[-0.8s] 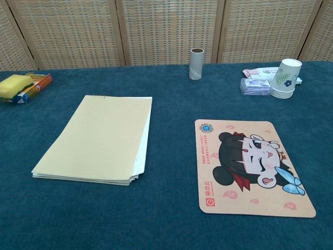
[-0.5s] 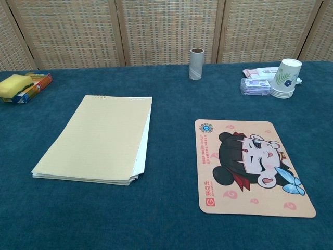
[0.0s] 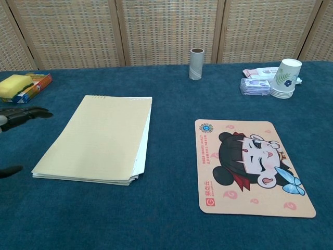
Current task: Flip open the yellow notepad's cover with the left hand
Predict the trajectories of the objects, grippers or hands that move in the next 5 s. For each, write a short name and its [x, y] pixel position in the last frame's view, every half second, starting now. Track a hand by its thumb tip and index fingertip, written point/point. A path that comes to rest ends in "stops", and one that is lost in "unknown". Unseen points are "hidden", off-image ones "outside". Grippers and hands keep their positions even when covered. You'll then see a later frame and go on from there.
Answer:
yellow notepad: [100, 139] [100, 139] [100, 139] [101, 137] [104, 134] [106, 131] [108, 130] [109, 129] [108, 132] [105, 154] [98, 158]
left robot hand: [23, 167]/[53, 115] [43, 174]/[71, 125] [55, 178]/[81, 132] [58, 175]/[81, 131] [60, 163]/[82, 124] [63, 153]/[88, 113] [71, 145]/[95, 106] [81, 135]/[102, 102] [83, 131]/[94, 113] [58, 147]/[67, 135] [40, 129]/[40, 109]

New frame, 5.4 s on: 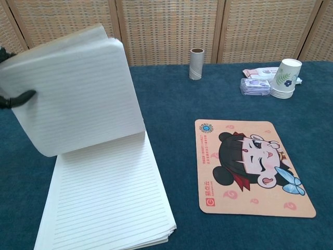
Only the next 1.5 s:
yellow notepad: [92, 145] [93, 135] [98, 146] [102, 161]
left robot hand: [35, 92]/[22, 61] [40, 52]/[29, 25] [48, 60]/[45, 26] [46, 67]/[50, 17]

